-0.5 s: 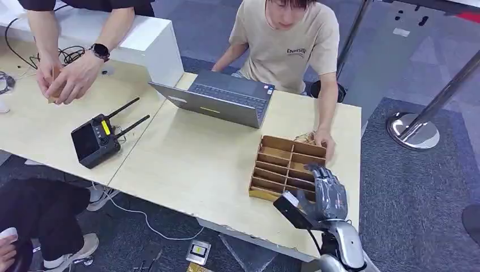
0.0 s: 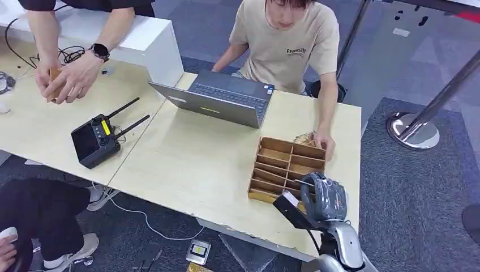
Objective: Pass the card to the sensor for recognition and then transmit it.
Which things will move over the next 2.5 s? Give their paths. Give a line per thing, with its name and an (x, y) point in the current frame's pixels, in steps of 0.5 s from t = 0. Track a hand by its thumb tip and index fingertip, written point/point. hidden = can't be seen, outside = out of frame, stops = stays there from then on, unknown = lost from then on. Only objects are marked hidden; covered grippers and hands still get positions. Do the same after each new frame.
thin card: (305, 183) (312, 170) (320, 153) (334, 122) (348, 90) (359, 65)
robot hand: (304, 187)/(302, 179) (310, 174)/(310, 166) (319, 157)/(319, 150) (333, 126)/(333, 118) (347, 94)/(347, 86) (359, 69)/(358, 61)
seated person's hand: (317, 145)/(328, 159) (317, 146)/(327, 156) (320, 141)/(328, 149) (331, 113)/(334, 123) (343, 84)/(341, 97) (353, 62)/(346, 76)
crouching person's hand: (17, 237)/(14, 246) outside outside outside outside (18, 170)/(24, 180)

